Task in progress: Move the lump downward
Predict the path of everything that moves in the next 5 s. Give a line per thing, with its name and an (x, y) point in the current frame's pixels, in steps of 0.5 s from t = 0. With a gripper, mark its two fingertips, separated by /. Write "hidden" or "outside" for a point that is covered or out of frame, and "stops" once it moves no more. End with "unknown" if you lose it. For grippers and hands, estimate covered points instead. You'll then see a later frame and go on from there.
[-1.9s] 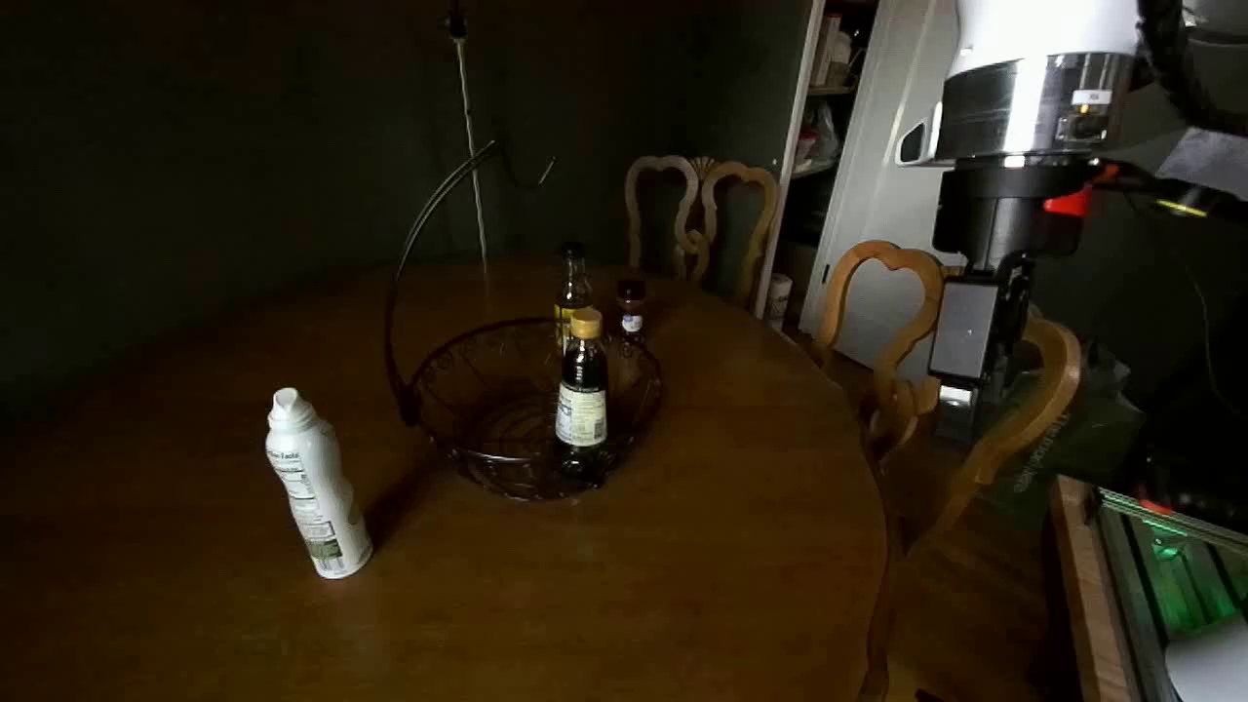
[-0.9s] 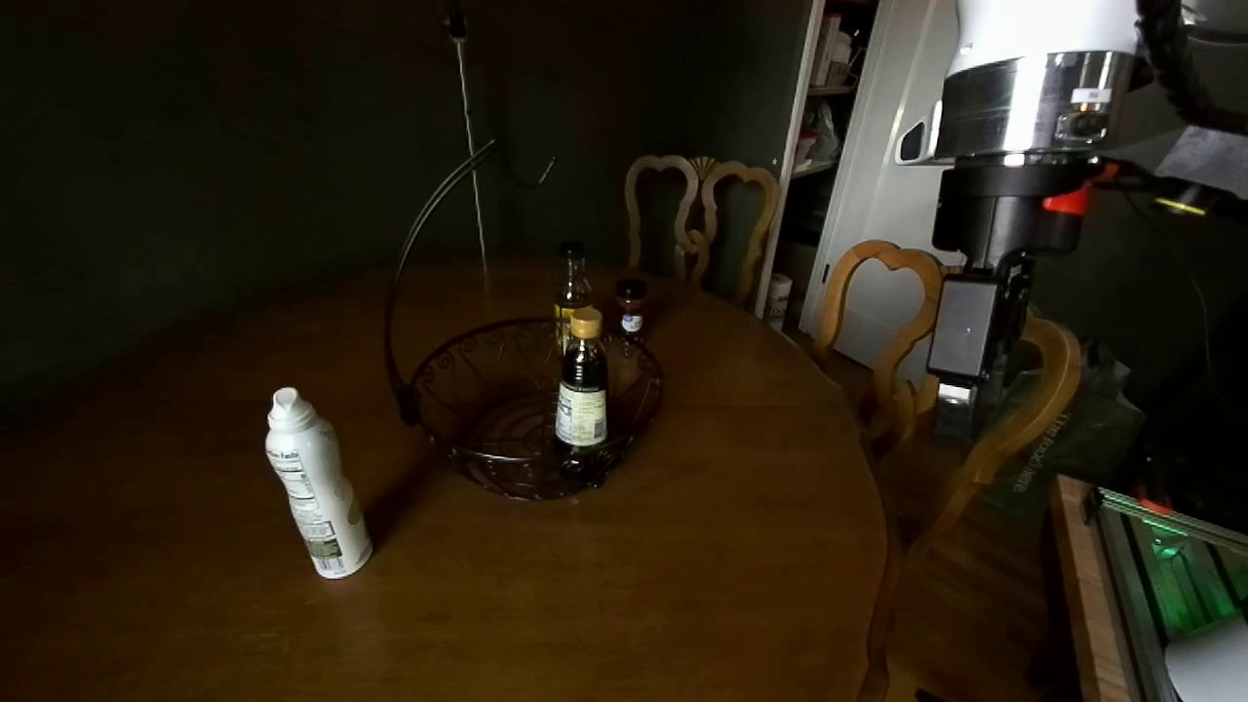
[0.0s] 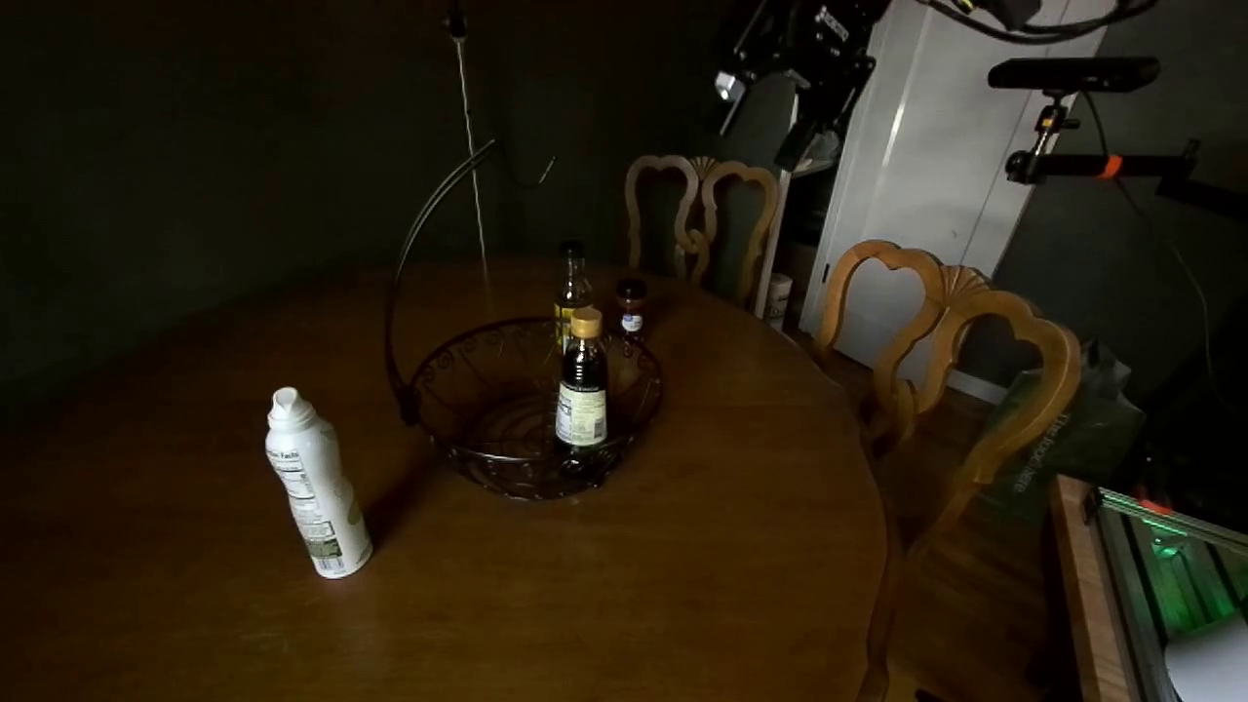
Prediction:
gripper: (781, 170)/(719, 139) (759, 57)/(697, 2) (761, 45)/outside outside outside outside outside outside outside outside outside

